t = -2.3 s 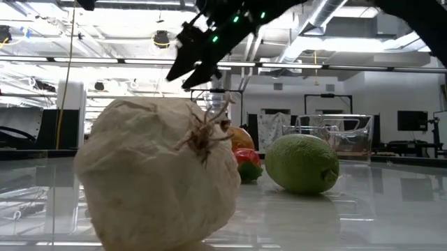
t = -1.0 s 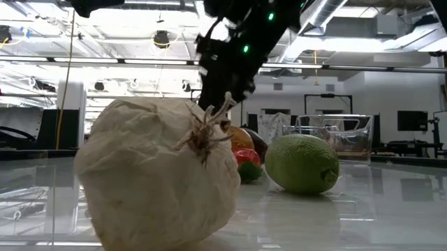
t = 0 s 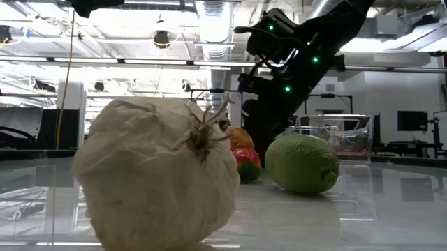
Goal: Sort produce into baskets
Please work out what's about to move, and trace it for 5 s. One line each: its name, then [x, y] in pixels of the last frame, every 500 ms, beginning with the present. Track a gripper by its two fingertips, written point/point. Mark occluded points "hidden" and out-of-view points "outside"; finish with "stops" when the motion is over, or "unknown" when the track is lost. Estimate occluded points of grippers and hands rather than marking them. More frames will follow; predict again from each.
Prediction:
dark avocado: [256, 147] [267, 121] [298, 96] [324, 128] [329, 147] [332, 148] stops
dark green lime: hidden hidden hidden hidden hidden hidden hidden hidden hidden [293, 88] [325, 128]
robot's right gripper: [236, 151]/[251, 147] [238, 138]/[250, 135] [285, 80]/[300, 74] [287, 89]/[304, 83] [262, 125]/[269, 118] [275, 142]/[275, 133] [285, 154]/[283, 145] [293, 163]/[289, 154] [280, 145]/[277, 138] [284, 94]/[286, 90] [310, 110]/[317, 107]

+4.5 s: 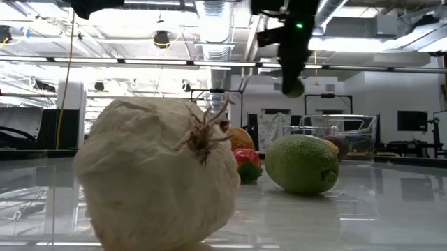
dark green lime: [293, 88] [325, 128] [345, 151] stops
brown onion: [233, 146] [233, 146] [233, 146] [233, 146] [233, 146] [232, 146] [227, 144] [214, 138] [200, 122] [186, 106] hidden
robot's left gripper: [125, 5]/outside [127, 3]/outside [133, 6]/outside [178, 9]/outside [230, 71]/[218, 64] [247, 131]/[218, 136] [240, 138]/[215, 145] [225, 120]/[208, 126] [207, 63]/[203, 65] [181, 86]/[187, 88] [187, 43]/[190, 39]
robot's right gripper: [284, 94]/[286, 90] [310, 110]/[317, 107] [275, 77]/[281, 85] [290, 56]/[295, 60] [296, 5]/[302, 16] [298, 19]/[304, 30] [300, 21]/[306, 33] [301, 22]/[306, 33] [297, 27]/[304, 35] [291, 18]/[296, 28] [269, 3]/[270, 16]

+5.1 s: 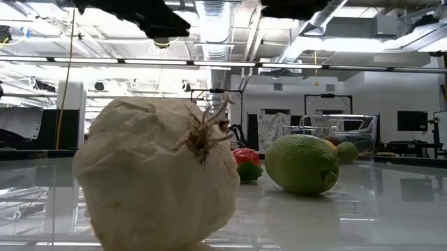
light green lime: [302, 164] [302, 164] [302, 164] [302, 163] [302, 163] [302, 158] [312, 98] hidden [301, 151] stops
robot's left gripper: [189, 35]/[190, 29] [173, 1]/outside [171, 4]/outside [171, 13]/outside [171, 14]/[170, 1] [170, 16]/[170, 3] [168, 12]/outside [163, 10]/outside [162, 20]/[160, 6] [162, 22]/[160, 8] [161, 25]/[160, 11]
robot's right gripper: [262, 2]/[262, 15] [276, 40]/[265, 67] [276, 99]/[262, 122] [317, 148]/[293, 147] [307, 171]/[290, 164] [300, 188]/[289, 177] [310, 94]/[308, 94] [317, 81]/[326, 75] [309, 92]/[321, 90] [255, 60]/[253, 82] [209, 147]/[214, 154]

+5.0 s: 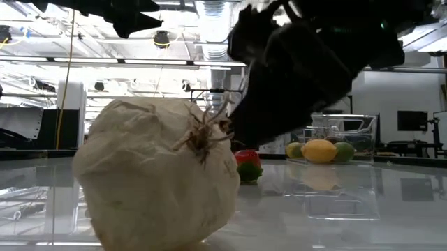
white garlic bulb: [157, 173] [157, 173] [157, 173] [157, 173] [157, 173] [157, 173] [157, 173] [157, 173] [157, 173] [177, 172] [204, 168]
red strawberry with green leaves: [246, 165] [246, 165] [267, 115] hidden hidden hidden hidden hidden hidden hidden hidden
robot's left gripper: [161, 25]/[160, 11] [161, 25]/[160, 11] [161, 25]/[160, 11] [161, 25]/[160, 11] [161, 25]/[159, 12] [161, 25]/[159, 13] outside [179, 18]/outside [214, 98]/[129, 65] [257, 116]/[116, 98] [267, 193]/[143, 223]
robot's right gripper: [209, 147]/[214, 154] [220, 178]/[222, 177] [241, 155]/[241, 154] [271, 57]/[274, 61] [297, 87]/[301, 85] [301, 106]/[311, 104] [284, 61]/[285, 72] [302, 14]/[305, 25] [299, 11]/[306, 24] [295, 18]/[303, 31] [295, 18]/[303, 31]

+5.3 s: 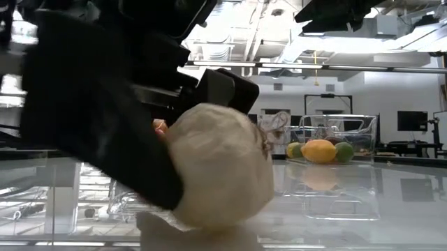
white garlic bulb: [217, 166] [200, 47] [174, 79] [163, 113] [171, 136] [171, 136] [173, 136] [175, 136] [175, 136] [176, 136] [181, 136]
dark red bell pepper: [150, 146] [150, 146] [150, 146] [150, 146] [150, 146] [150, 146] [152, 146] [154, 146] [154, 146] [154, 146] [159, 145]
robot's left gripper: [257, 193]/[189, 209] [219, 70]/[203, 71] [175, 68]/[178, 71] [157, 98]/[165, 100] [137, 109]/[147, 109] [120, 126]/[133, 125] [132, 137]/[144, 133] [131, 140]/[143, 138] [131, 140]/[143, 137] [130, 140]/[142, 139] [132, 146]/[144, 146]

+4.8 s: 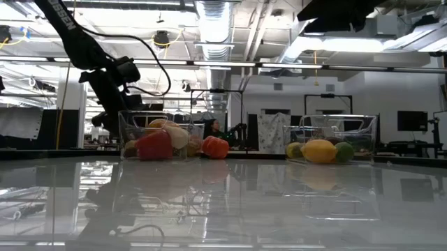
white garlic bulb: [176, 136] [189, 136] [190, 128] [196, 135] [198, 138] stops
dark green lime: [343, 152] [343, 152] [343, 152] [343, 152] [343, 152] [343, 152] [343, 152] [344, 152] [349, 152] stops
brown onion: [164, 133] [171, 133] [165, 128] [178, 133] [183, 135] stops
small yellow lemon: [133, 149] [133, 149] [132, 149] [139, 131] [163, 104] [212, 96] [263, 103] [302, 116] [311, 147] hidden hidden
clear plastic basket: [161, 136] [168, 136] [166, 130] [174, 134] [177, 136] stops
dark red bell pepper: [154, 146] [166, 145] [168, 138] [173, 144] stops
orange-red bell pepper: [215, 147] [219, 147] [220, 147] [224, 147] stops
robot's left gripper: [129, 140]/[141, 140] [133, 148]/[145, 148] [134, 149]/[140, 150] [137, 141]/[143, 140] [154, 107]/[160, 104] [206, 89]/[210, 83] [266, 99]/[272, 93] [303, 105]/[310, 99] [293, 83]/[300, 76] [228, 49]/[232, 44] [175, 19]/[176, 11]
robot's right gripper: [298, 17]/[305, 31] [299, 16]/[305, 30] [298, 16]/[305, 30] [299, 16]/[305, 30] [299, 16]/[305, 30] [297, 16]/[305, 30] outside/[314, 5] outside outside/[320, 1] [299, 1]/[305, 12] [241, 79]/[252, 83]

